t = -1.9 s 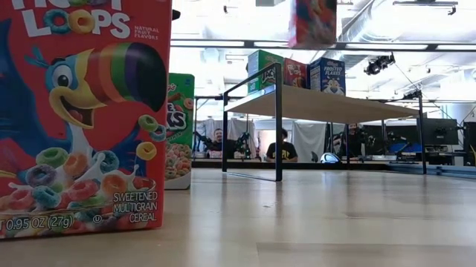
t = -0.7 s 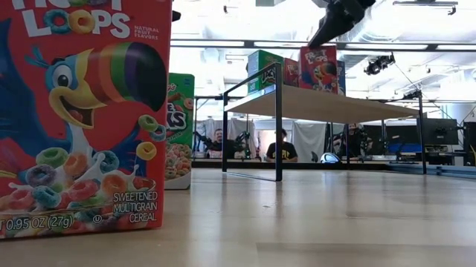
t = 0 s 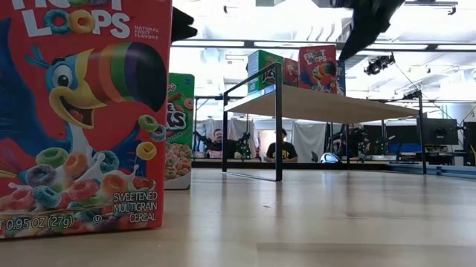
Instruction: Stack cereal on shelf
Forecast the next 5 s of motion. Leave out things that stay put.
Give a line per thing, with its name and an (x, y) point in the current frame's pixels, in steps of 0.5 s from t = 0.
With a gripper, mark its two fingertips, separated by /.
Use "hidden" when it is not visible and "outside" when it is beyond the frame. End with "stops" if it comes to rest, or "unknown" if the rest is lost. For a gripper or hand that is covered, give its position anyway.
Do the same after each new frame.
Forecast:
red Froot Loops box: (318, 71) (310, 72) (307, 73) (307, 73) (306, 73) (304, 73) (301, 72) stops
robot's left gripper: (197, 22)/(194, 13) (197, 23)/(196, 20) (197, 24)/(196, 20) (197, 24)/(196, 21) (197, 25)/(196, 21) (197, 25)/(196, 22) (196, 26)/(195, 23) stops
robot's right gripper: (340, 59)/(340, 61) (328, 75)/(328, 75) (323, 69)/(323, 70) (318, 79)/(319, 79) (345, 72)/(345, 72) (344, 76)/(345, 75) (342, 66)/(342, 66) (340, 66)/(340, 66) (334, 73)/(334, 73) (340, 64)/(340, 64) (319, 67)/(319, 68)

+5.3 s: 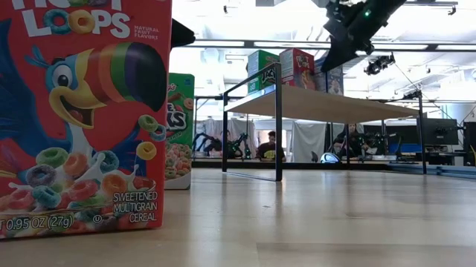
robot's left gripper: (195, 30)/(194, 27) (195, 30)/(194, 27) (195, 30)/(194, 27) (195, 31)/(194, 28) (195, 31)/(194, 28) (195, 31)/(194, 28) (202, 35)/(201, 33) (211, 38)/(210, 36) stops
robot's right gripper: (322, 71)/(323, 71) (323, 68)/(324, 68) (292, 45)/(292, 46) (284, 63)/(284, 63) (287, 66)/(288, 66) (291, 69)/(292, 69) (290, 48)/(294, 48) (410, 32)/(416, 51) outside outside outside

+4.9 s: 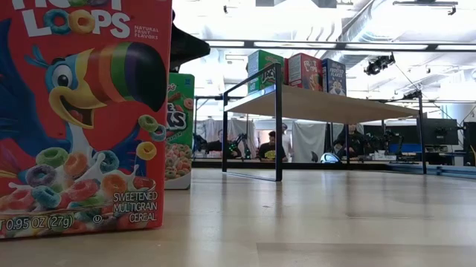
green Apple Jacks box: hidden hidden hidden (304, 56) (294, 63) (286, 68) (285, 69) (282, 69) stops
robot's left gripper: (210, 41)/(210, 38) (210, 41)/(210, 38) (210, 41)/(210, 39) (210, 41)/(210, 38) (210, 41)/(210, 39) (210, 41)/(210, 39) (210, 43)/(209, 40) (210, 44)/(209, 41) (209, 47)/(209, 44) (203, 51)/(202, 45) (154, 56)/(145, 22)
robot's right gripper: outside outside (375, 8)/(365, 18) (315, 44)/(307, 45) (306, 56)/(297, 54) (292, 48)/(285, 43) (319, 50)/(317, 49) (304, 72)/(304, 71) (300, 65)/(301, 64) (312, 59)/(312, 59) (315, 52)/(315, 52)

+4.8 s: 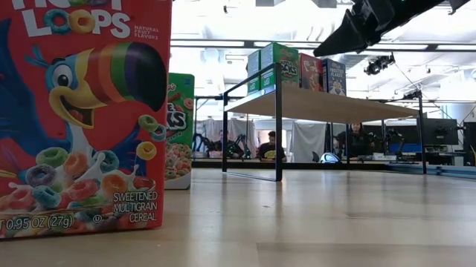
green Apple Jacks box: (156, 131) (161, 127) (166, 122) (183, 96) (242, 11) (258, 27) (274, 44) (286, 57) stops
robot's left gripper: (172, 47)/(166, 24) (149, 81)/(140, 55) (149, 93)/(142, 77) (170, 66)/(166, 51) outside (272, 3)/outside (276, 32)/(286, 21) (274, 23)/(286, 8) (258, 6)/outside (268, 40)/(270, 38) (269, 43)/(270, 41)
robot's right gripper: (314, 54)/(314, 54) (315, 52)/(315, 52) (315, 53)/(315, 53) (317, 52)/(317, 52) (332, 48)/(332, 48) (342, 46)/(342, 46) (342, 48)/(342, 48) (343, 47)/(343, 47) (334, 38)/(334, 38) (300, 62)/(300, 62) (301, 71)/(301, 71)

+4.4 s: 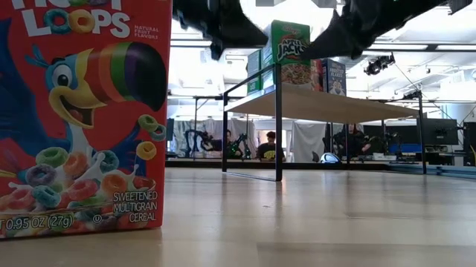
robot's left gripper: (267, 33)/(267, 30) (269, 44)/(270, 41) (269, 45)/(270, 43) (276, 54)/(278, 51) (273, 49)/(274, 47) (271, 51)/(272, 49) (269, 44)/(270, 42) (253, 18)/(253, 14) outside outside (83, 17)/outside
robot's right gripper: (302, 56)/(302, 56) (302, 69)/(302, 69) (300, 71)/(300, 71) (300, 75)/(300, 75) (300, 75)/(300, 75) (299, 71)/(299, 71) (299, 71)/(299, 71) (304, 57)/(304, 57) (328, 27)/(328, 27) (342, 16)/(342, 16) (345, 16)/(345, 16)

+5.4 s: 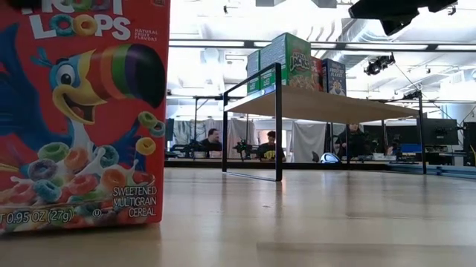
red Froot Loops box: (78, 104) (216, 84) (355, 64) (353, 90) (335, 98) (260, 129) (305, 156) (307, 156) (307, 156) (309, 156) (313, 156)
robot's left gripper: (80, 38)/outside (168, 48)/(169, 28) (309, 39)/(320, 23) (310, 63)/(321, 51) (300, 69)/(311, 60) (279, 75)/(292, 66) (261, 59)/(271, 48) (230, 109)/(235, 104) (241, 127)/(244, 122) (243, 137)/(247, 133) (243, 137)/(247, 133)
robot's right gripper: (350, 13)/(350, 14) (354, 8)/(354, 8) outside (387, 7)/(387, 7) (377, 22)/(377, 22) (375, 22)/(375, 22) (390, 24)/(376, 38) (400, 107)/(377, 116) (379, 117)/(359, 128) (357, 141)/(338, 149) (353, 150)/(332, 156)

